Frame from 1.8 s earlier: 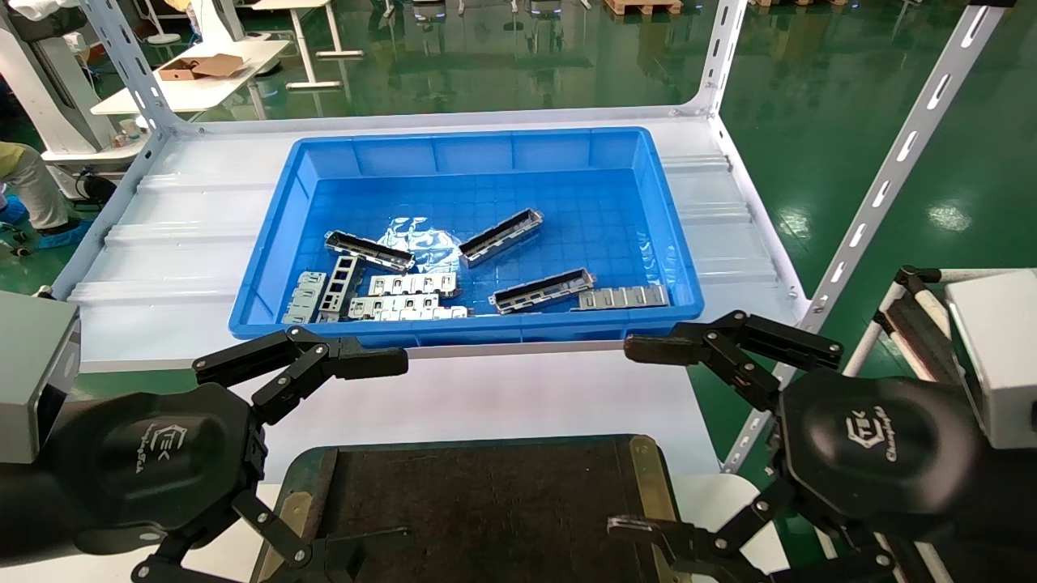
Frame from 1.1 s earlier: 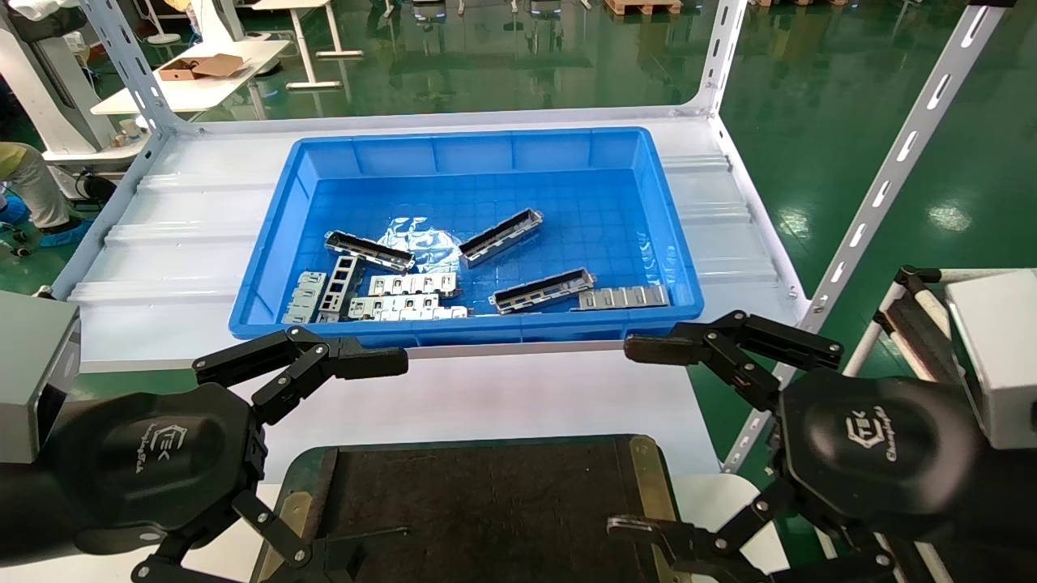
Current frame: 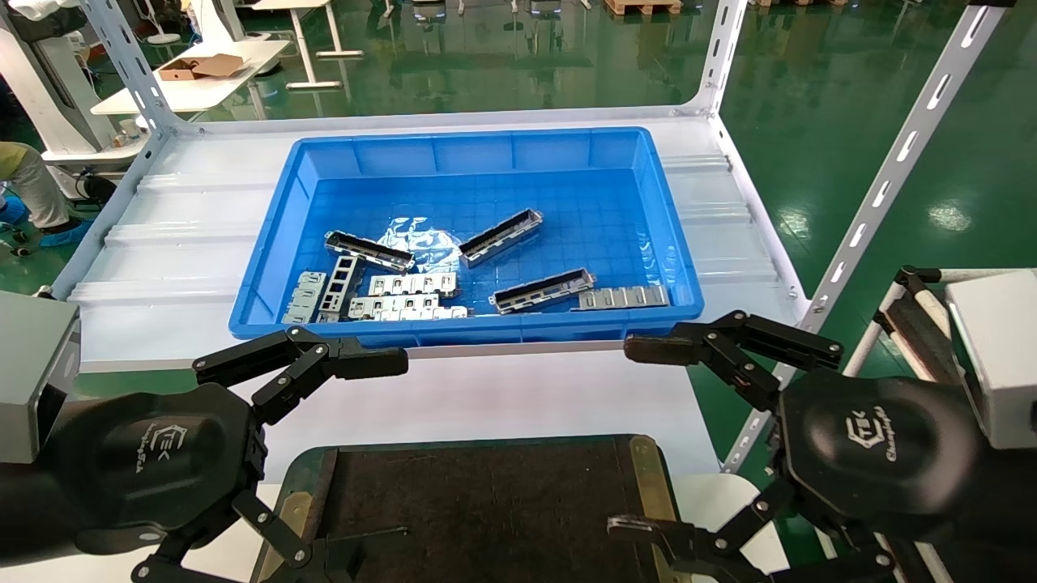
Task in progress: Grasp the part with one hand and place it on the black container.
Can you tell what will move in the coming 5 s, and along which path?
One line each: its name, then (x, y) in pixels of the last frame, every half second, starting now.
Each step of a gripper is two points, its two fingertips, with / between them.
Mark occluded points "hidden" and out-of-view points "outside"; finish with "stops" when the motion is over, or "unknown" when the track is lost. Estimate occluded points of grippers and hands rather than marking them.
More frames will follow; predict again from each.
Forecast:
silver metal part: (501, 236) (501, 236) (501, 236) (501, 236) (501, 236) (501, 236) (501, 236) (501, 236) (501, 236) (498, 234) (511, 205)
robot's left gripper: (387, 520)/(384, 378) (403, 479)/(392, 351) (452, 381)/(425, 285) (492, 264)/(451, 199) (518, 228)/(474, 180) (519, 234)/(476, 193) (516, 254)/(472, 217) (510, 257)/(469, 226) (501, 254)/(474, 234) (493, 246)/(481, 237) (493, 207)/(481, 199)
robot's right gripper: (622, 524)/(624, 344) (622, 524)/(624, 344) (622, 524)/(624, 344) (622, 524)/(624, 344) (622, 524)/(624, 344) (622, 524)/(624, 344) (622, 524)/(624, 344) (617, 516)/(619, 348) (599, 483)/(603, 370) (589, 444)/(591, 402) (588, 427)/(588, 417)

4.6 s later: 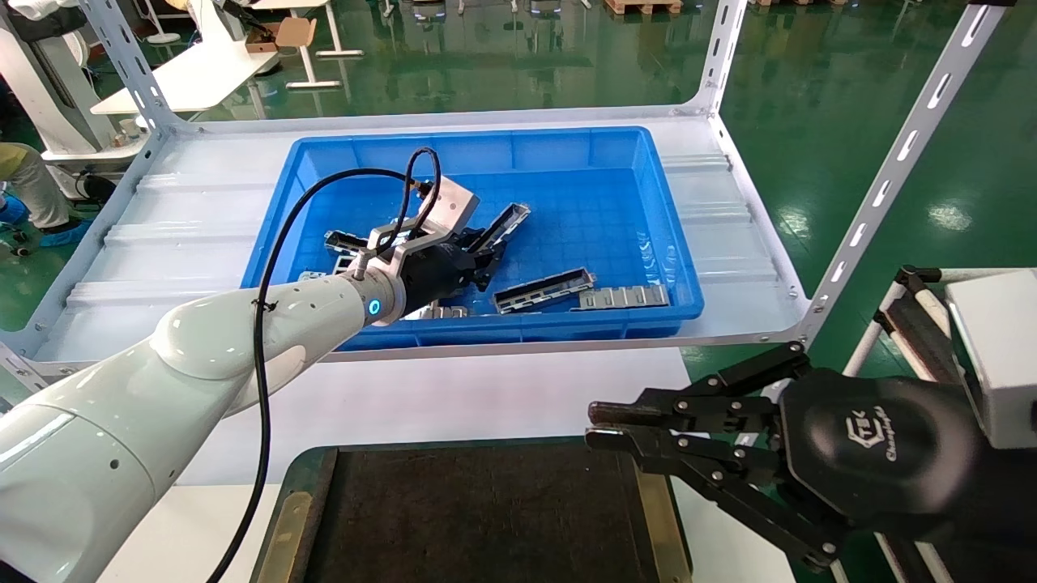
silver metal part: (497, 233) (515, 197) (532, 161) (550, 162) (561, 304) (546, 428) (518, 477) (502, 477) (493, 483) (486, 491) (481, 498)
robot's left gripper: (493, 243)/(481, 235) (494, 193)/(483, 185) (514, 138)/(502, 128) (536, 184)/(525, 171) (546, 332)/(537, 317) (540, 458)/(530, 443) (516, 499)/(504, 488) (506, 491)/(493, 486) (479, 503)/(465, 501) (484, 504)/(470, 503) (487, 515)/(473, 514)

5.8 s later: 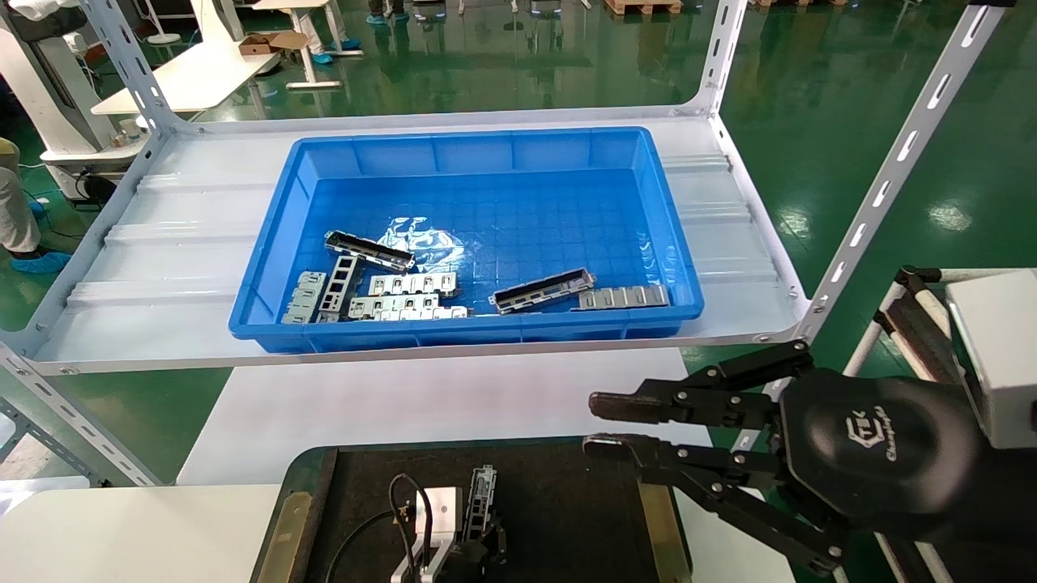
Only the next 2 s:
robot's left gripper: (487, 521)/(469, 520) (501, 496)/(467, 492) (525, 485)/(476, 461) (498, 524)/(456, 470) (439, 551)/(408, 478)
robot's right gripper: (588, 432)/(589, 412) (592, 461)/(595, 387) (608, 503)/(612, 357) (620, 522)/(623, 345) (622, 524)/(624, 344)

